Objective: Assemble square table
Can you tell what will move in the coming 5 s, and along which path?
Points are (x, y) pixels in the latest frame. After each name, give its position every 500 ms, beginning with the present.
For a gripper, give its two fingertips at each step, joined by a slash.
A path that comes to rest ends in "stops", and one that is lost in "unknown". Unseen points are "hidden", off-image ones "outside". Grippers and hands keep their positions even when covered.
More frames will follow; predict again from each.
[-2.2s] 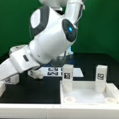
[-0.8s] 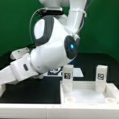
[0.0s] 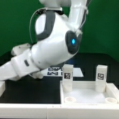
white table leg: (12, 76) (12, 59) (25, 48) (31, 46) (55, 40) (59, 39) (68, 50) (78, 58) (83, 66) (88, 69) (96, 71)
gripper: (6, 74)/(12, 72) (6, 58)/(12, 56) (17, 49)/(24, 48) (23, 44)/(30, 44) (45, 40)/(53, 39) (50, 39)/(59, 39) (62, 53)/(72, 52) (71, 59)/(80, 57) (80, 69)/(88, 69) (83, 69)/(92, 69) (102, 72)/(112, 71)

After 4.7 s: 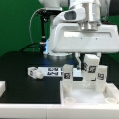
white table leg: (90, 70) (100, 72) (107, 76) (110, 81) (113, 84) (112, 86) (111, 87) (110, 88) (110, 88) (110, 88) (108, 88)
gripper: (83, 69)/(92, 69) (104, 72)/(114, 71) (99, 77)/(108, 77) (103, 80)/(113, 80) (106, 84)/(115, 84) (105, 87)/(115, 87) (104, 87)/(114, 87) (100, 87)/outside (102, 86)/outside (95, 88)/(118, 85) (101, 87)/(112, 87)

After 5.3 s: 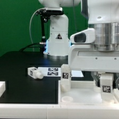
white table leg: (107, 88) (111, 88) (112, 88) (112, 88) (112, 88) (112, 88) (111, 88) (112, 88) (112, 88) (112, 88) (111, 88)
gripper: (102, 87)/(112, 88) (108, 87)/(116, 89) (114, 87)/(118, 90) (106, 83)/outside (102, 83)/outside (102, 84)/outside (106, 85)/(116, 87) (106, 86)/(109, 89) (108, 83)/(111, 87) (103, 80)/outside (98, 85)/outside

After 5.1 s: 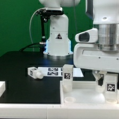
white table leg: (111, 88) (109, 89) (109, 89) (109, 89) (109, 89) (109, 89) (110, 89) (111, 89) (112, 89) stops
white square tabletop: (89, 93) (88, 93) (86, 93) (86, 93) (86, 93) (86, 93) (87, 93) (88, 93) stops
gripper: (101, 85)/(118, 88) (105, 85)/(113, 88) (108, 86)/(109, 90) (105, 85)/(118, 93) (100, 86)/outside (99, 87)/(118, 90) (104, 87)/(112, 90) (109, 87)/(110, 91) (107, 82)/(116, 90) (98, 85)/(118, 90) (100, 85)/outside

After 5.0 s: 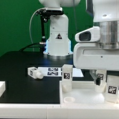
gripper: (100, 85)/outside (106, 85)/(117, 87) (108, 84)/(113, 88) (107, 84)/(110, 89) (103, 83)/outside (99, 86)/outside (102, 86)/outside (106, 87)/outside (109, 87)/(117, 90) (111, 86)/(112, 90) (108, 83)/outside

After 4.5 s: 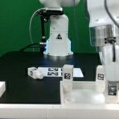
gripper: (111, 86)/(112, 90) (108, 83)/outside (103, 84)/outside (102, 86)/outside (108, 86)/(118, 88) (110, 86)/(114, 89) (112, 86)/(113, 90) (111, 67)/(113, 73) (111, 67)/(113, 73) (89, 59)/(85, 63) (86, 60)/(81, 63)

